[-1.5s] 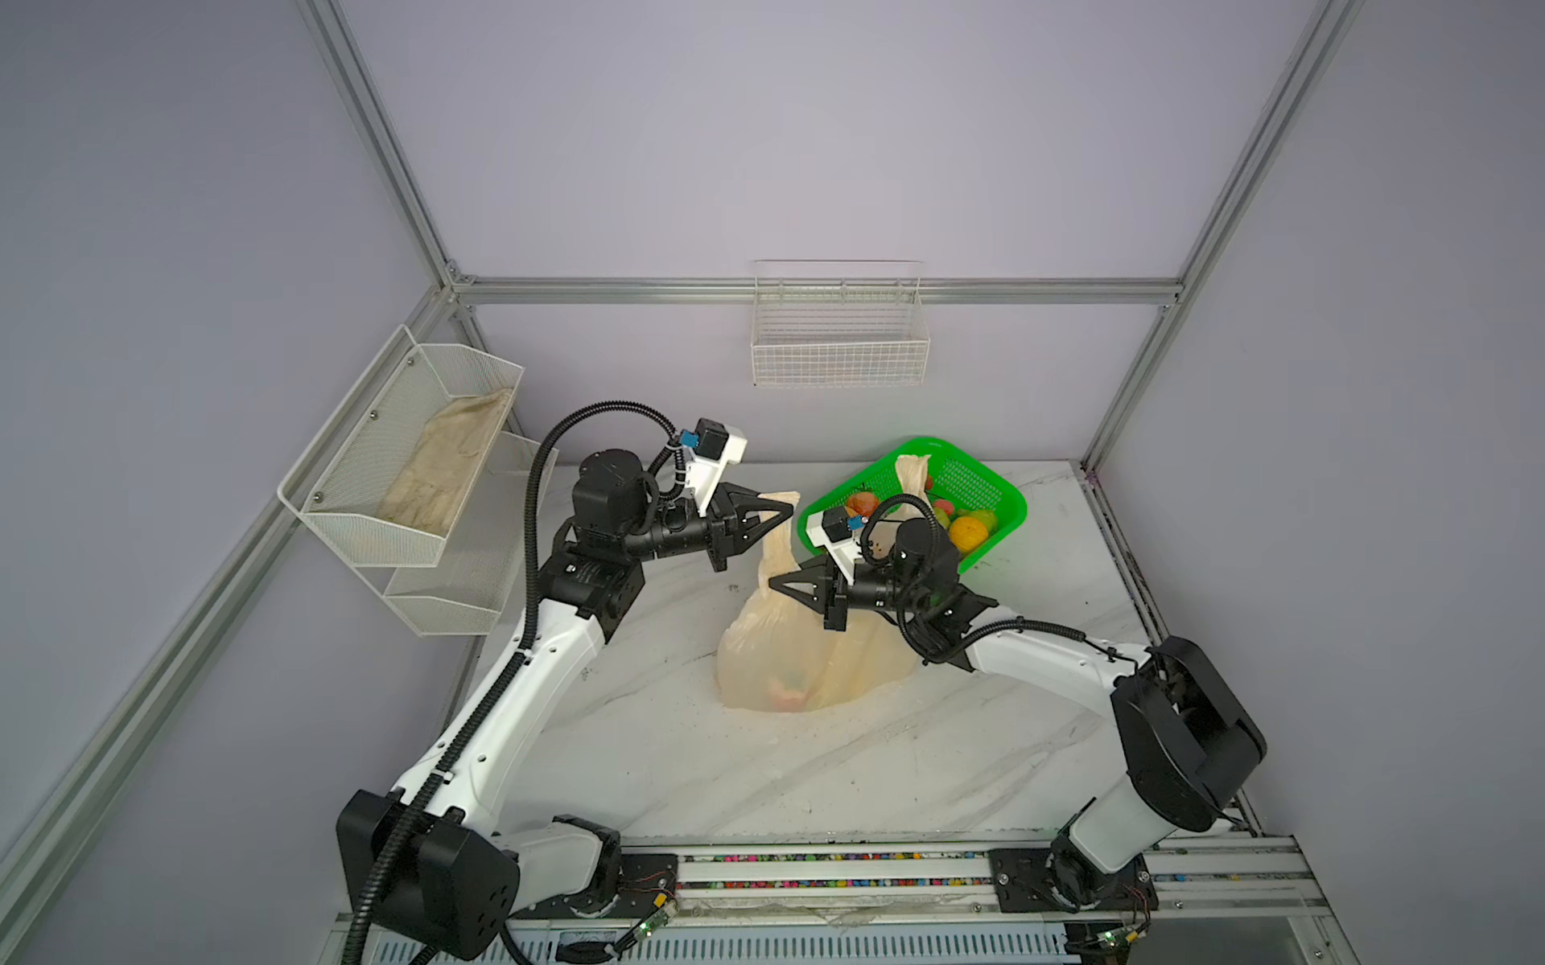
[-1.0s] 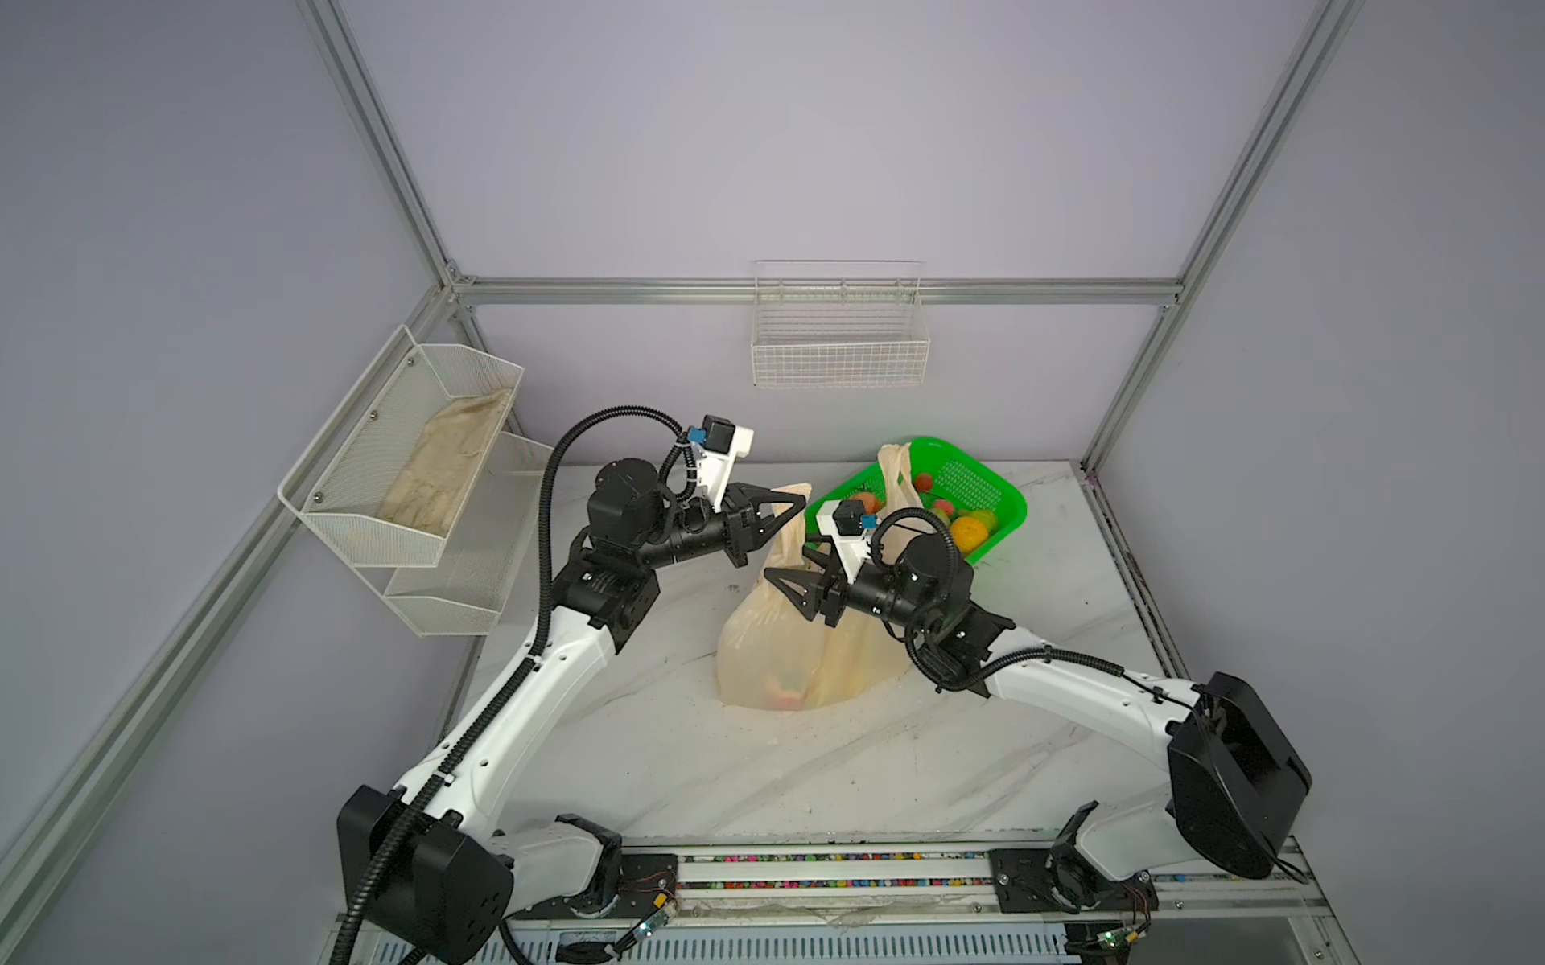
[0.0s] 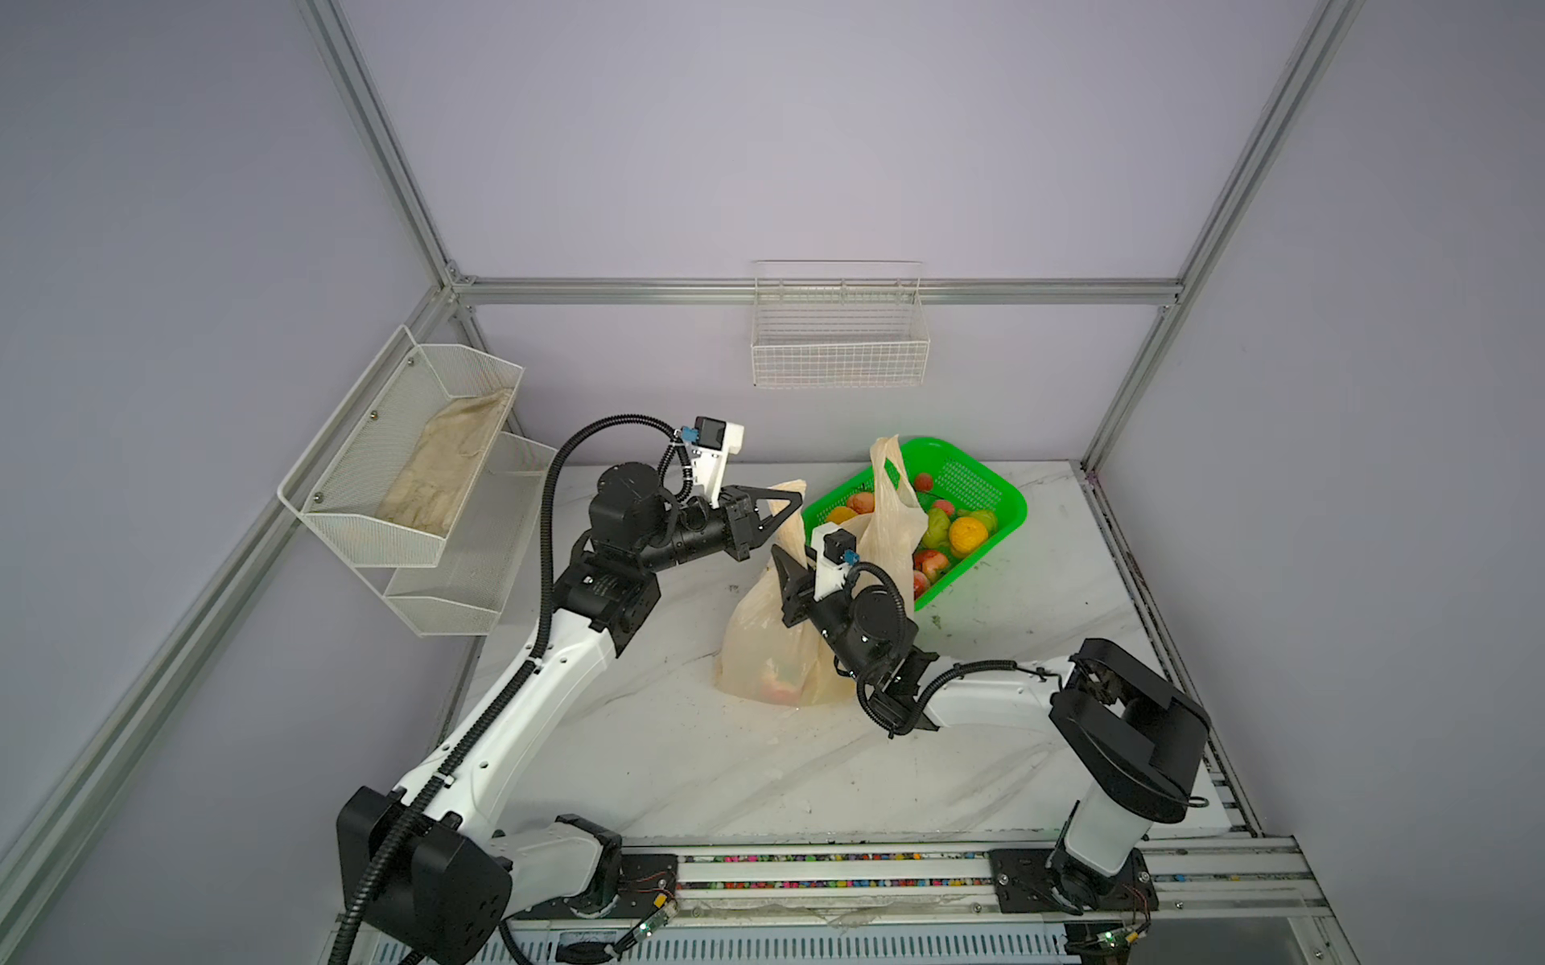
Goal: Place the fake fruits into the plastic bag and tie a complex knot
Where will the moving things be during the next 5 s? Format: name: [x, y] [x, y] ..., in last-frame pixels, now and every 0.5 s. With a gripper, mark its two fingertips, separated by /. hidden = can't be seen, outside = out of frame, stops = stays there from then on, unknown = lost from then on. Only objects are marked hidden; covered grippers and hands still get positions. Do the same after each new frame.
robot's left gripper: [800, 498]/[800, 498] [799, 499]/[800, 499] [788, 492]/[789, 492] [784, 489]/[784, 490] [783, 489]/[783, 490] [779, 489]/[779, 489] [774, 488]/[775, 488] [773, 487]/[774, 487] [752, 479]/[753, 479] [731, 488]/[752, 491] [709, 494]/[739, 513]
robot's right gripper: [775, 547]/[790, 541] [768, 558]/[790, 548] [764, 571]/[818, 537] [853, 545]/[912, 511] [865, 530]/[918, 512] [865, 529]/[905, 519] [878, 537]/[915, 522] [855, 540]/[872, 534] [871, 564]/[872, 563] stops

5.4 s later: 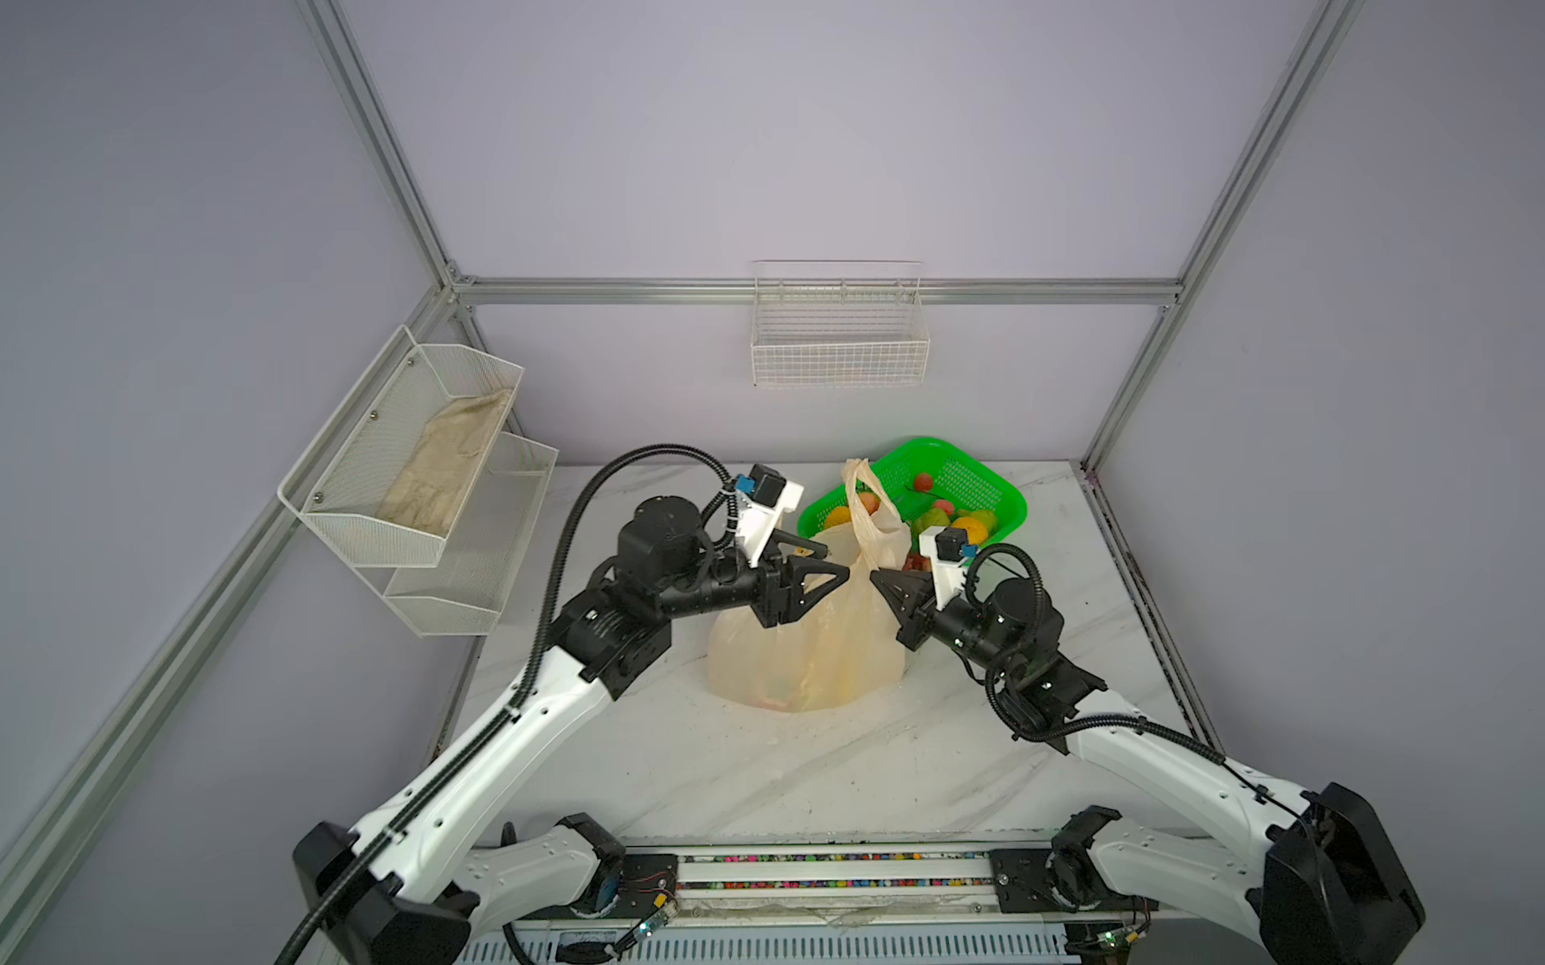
robot's left gripper: [826, 550]/[846, 572] [848, 509]/[871, 525] [853, 478]/[877, 493] [864, 467]/[877, 477] [869, 470]/[870, 471] [862, 481]/[863, 481] [855, 487]/[858, 488] [843, 509]/[859, 544] [859, 533]/[867, 569] [871, 532]/[872, 534] [869, 521]/[869, 522]
robot's right gripper: [873, 574]/[874, 573] [879, 576]/[880, 575] [876, 581]/[877, 580] [874, 582]/[875, 581] [875, 588]/[897, 570] [868, 560]/[912, 518] [832, 566]/[839, 553] [840, 588]/[840, 587] [843, 593]/[844, 591] [843, 598]/[846, 586] [850, 568]/[878, 541]

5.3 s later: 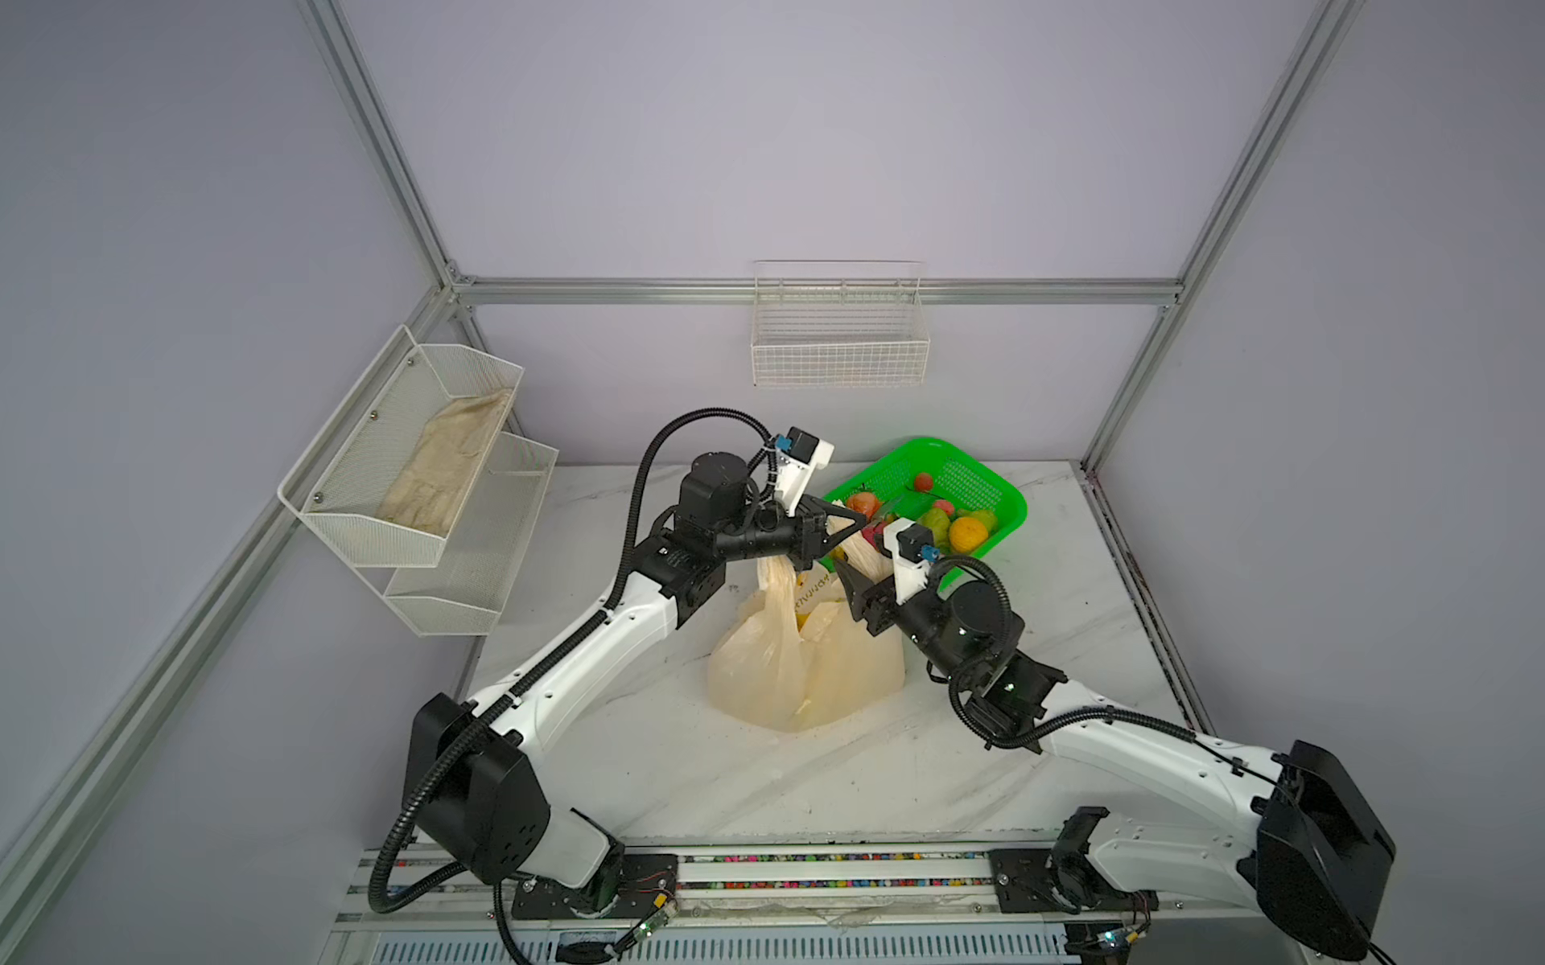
robot's left gripper: [864, 519]/[865, 520] [862, 521]/[862, 521] [856, 518]/[856, 519] [854, 520]/[855, 520] [849, 516]/[850, 517] [824, 492]/[849, 509] [716, 518]/[766, 552] [767, 550]/[800, 589] [796, 582]/[800, 588] [816, 580]/[817, 581] [818, 576]/[818, 578]
robot's right gripper: [836, 559]/[874, 537] [848, 549]/[872, 545] [837, 566]/[877, 547] [831, 568]/[842, 542] [835, 586]/[835, 585] [842, 567]/[843, 566] [852, 559]/[853, 558] [852, 560]/[853, 560] [856, 563]/[857, 562] [838, 568]/[839, 567] [837, 572]/[838, 571]

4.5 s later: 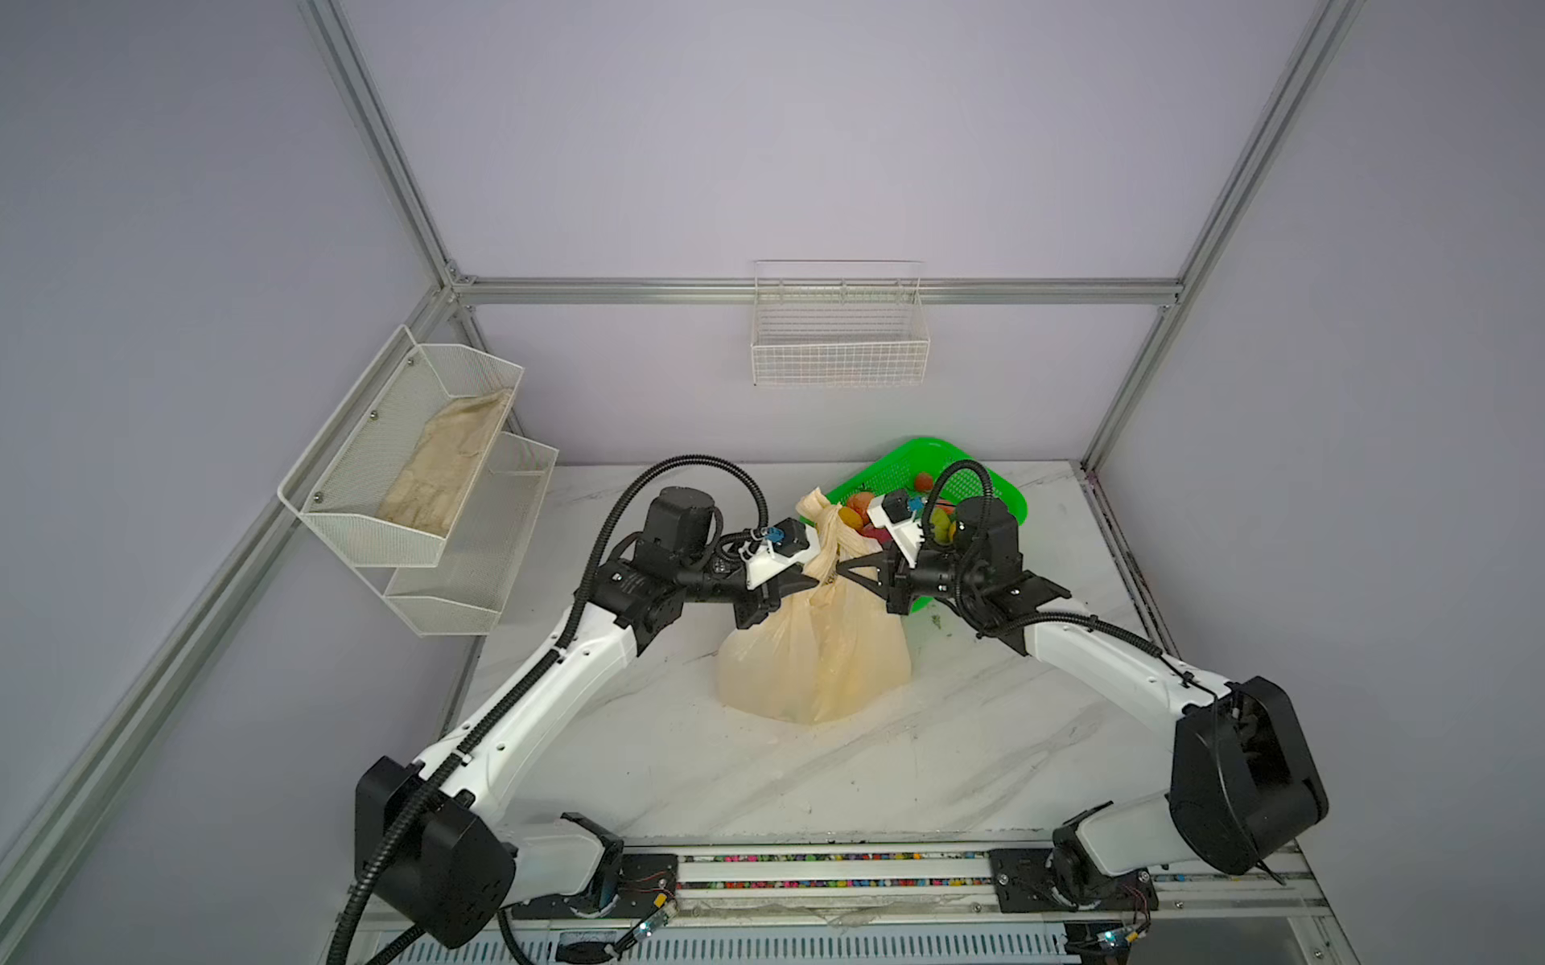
robot's left gripper: [816, 580]/[817, 581] [818, 576]/[818, 578] [813, 579]/[812, 581] [810, 582]/[810, 583] [808, 581]/[808, 583] [808, 580]/[808, 582] [806, 579]/[806, 580] [804, 578]/[804, 580] [805, 553]/[808, 584] [785, 500]/[803, 540] [830, 514]/[836, 532]
robot's right gripper: [838, 568]/[839, 567] [837, 572]/[838, 571] [836, 580]/[839, 569] [833, 591]/[840, 558] [830, 588]/[843, 542] [825, 581]/[830, 532] [814, 582]/[814, 544] [814, 572]/[814, 548] [822, 564]/[822, 563] [840, 575]/[840, 573] [841, 573]/[841, 571]

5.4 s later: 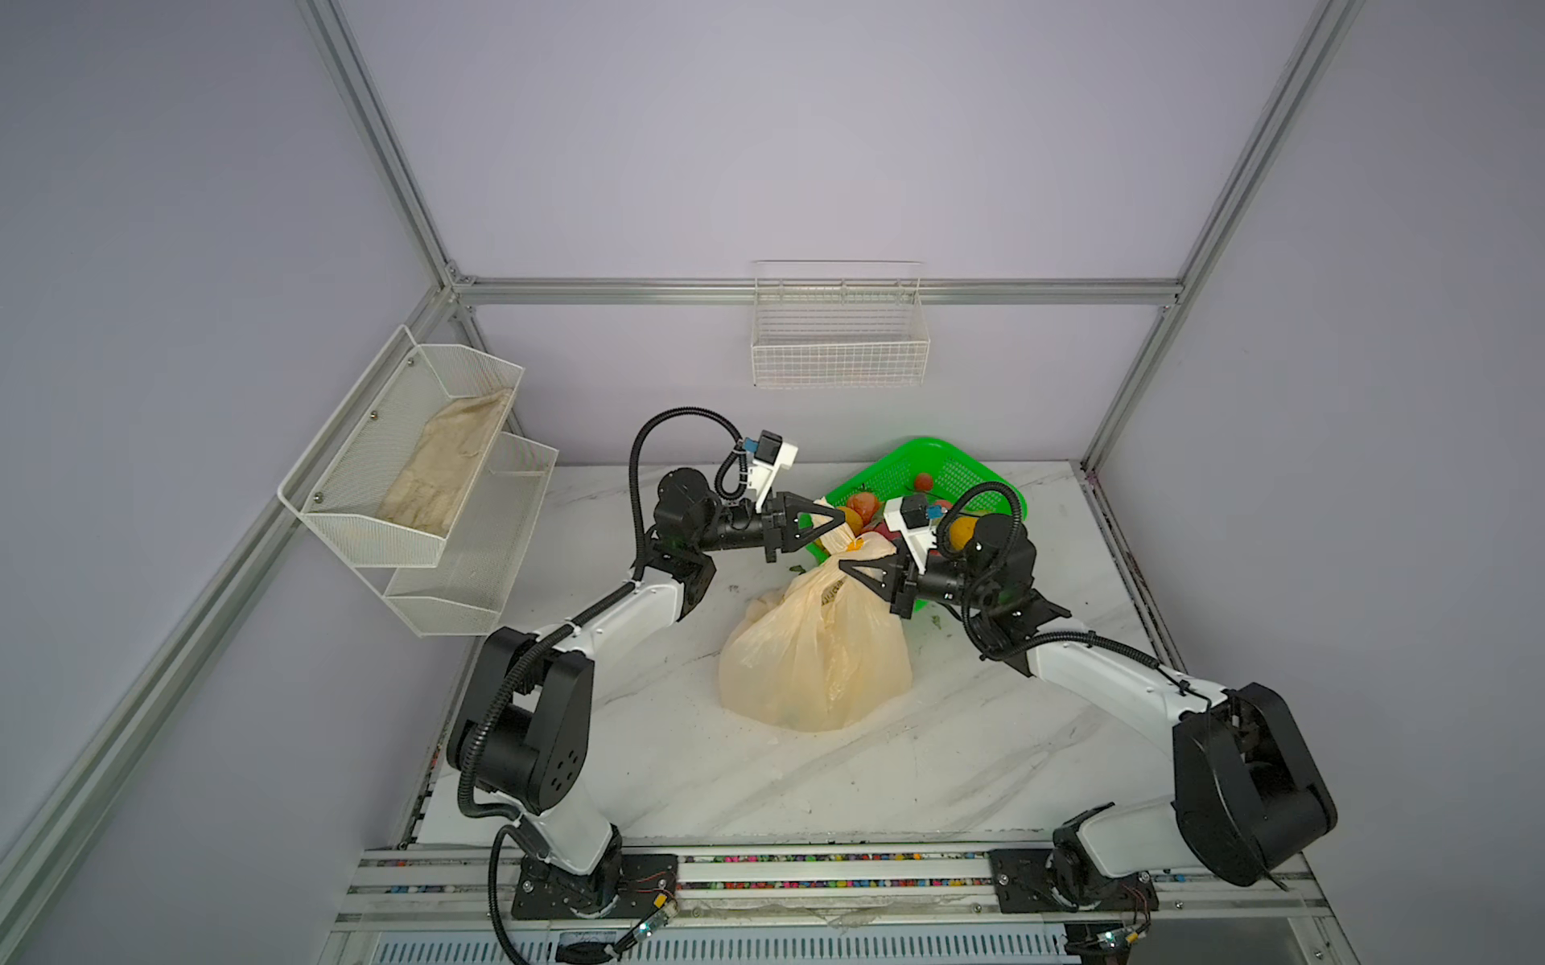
robot's left gripper: [844, 517]/[844, 518] [850, 520]/[850, 520] [849, 523]/[849, 524] [849, 523]/[849, 524] [847, 546]/[849, 549] [843, 564]/[845, 567] [838, 564]/[841, 568] [833, 569]/[836, 574] [834, 573]/[837, 579] [831, 574]/[839, 590] [797, 538]/[816, 572]

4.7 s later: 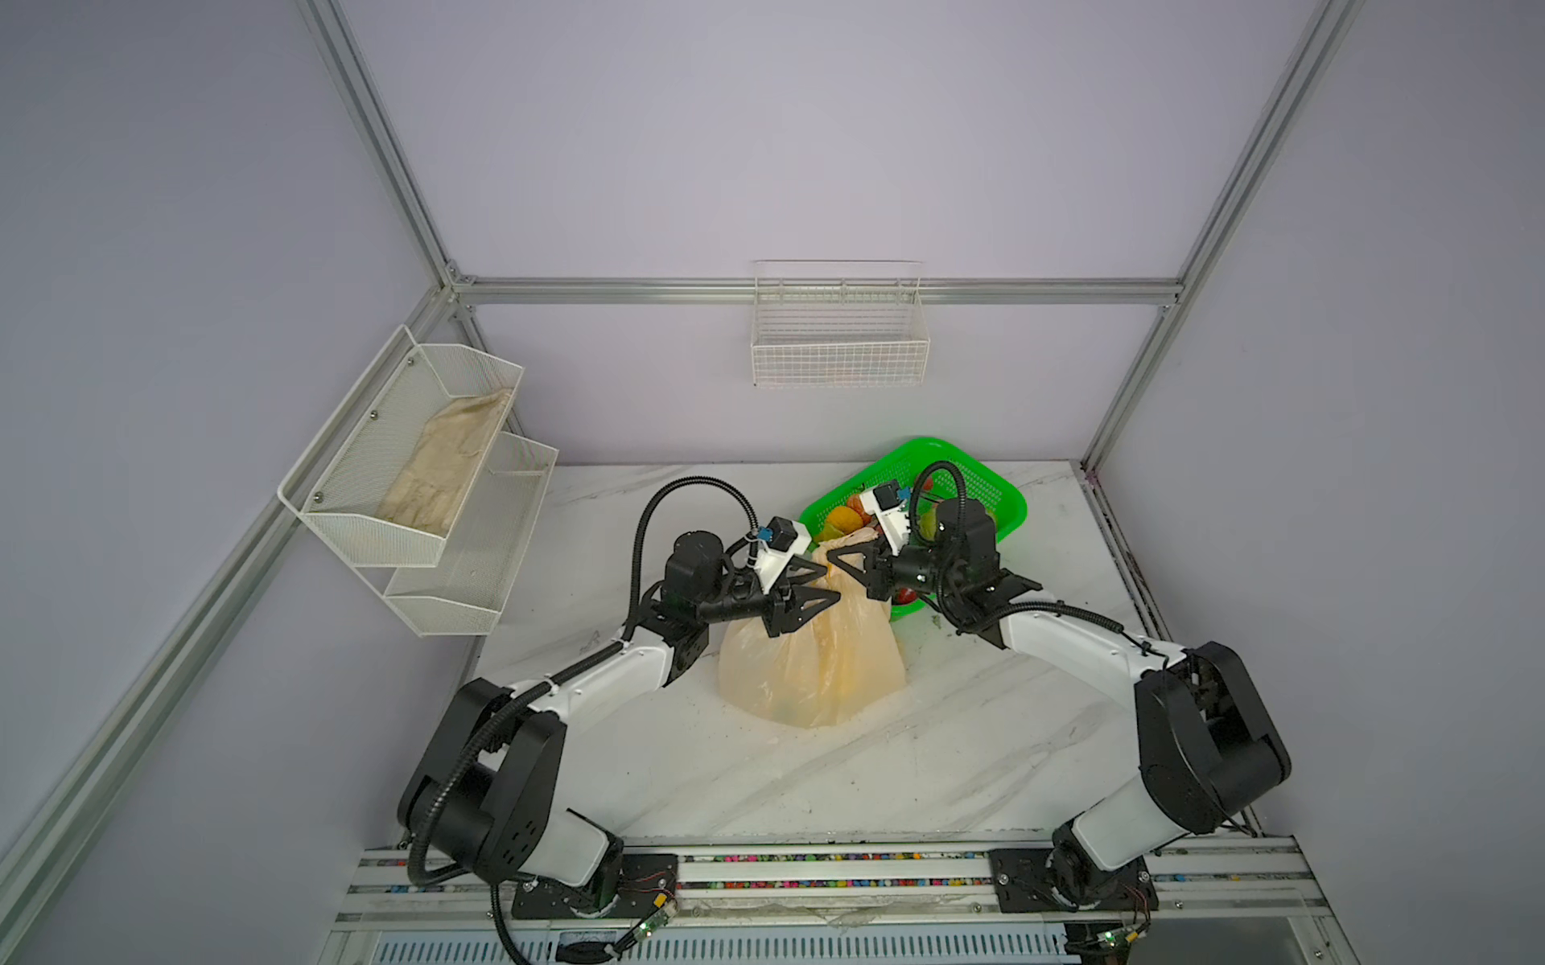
robot's left gripper: [826, 571]/[838, 595] [793, 545]/[814, 574] [818, 559]/[833, 580] [827, 574]/[830, 579] [825, 583]/[825, 584] [819, 584]/[820, 585] [810, 583]/[811, 585] [812, 586]/[812, 587] [806, 562]/[814, 581] [788, 549]/[804, 576] [780, 562]/[793, 578]
robot's right gripper: [829, 555]/[830, 554] [833, 554]/[833, 552] [832, 550]/[833, 548] [834, 549]/[834, 548] [834, 556]/[835, 555] [831, 566]/[838, 550] [827, 578]/[836, 555] [815, 584]/[821, 564] [810, 568]/[810, 566] [814, 561]/[815, 560] [815, 556]/[815, 555]

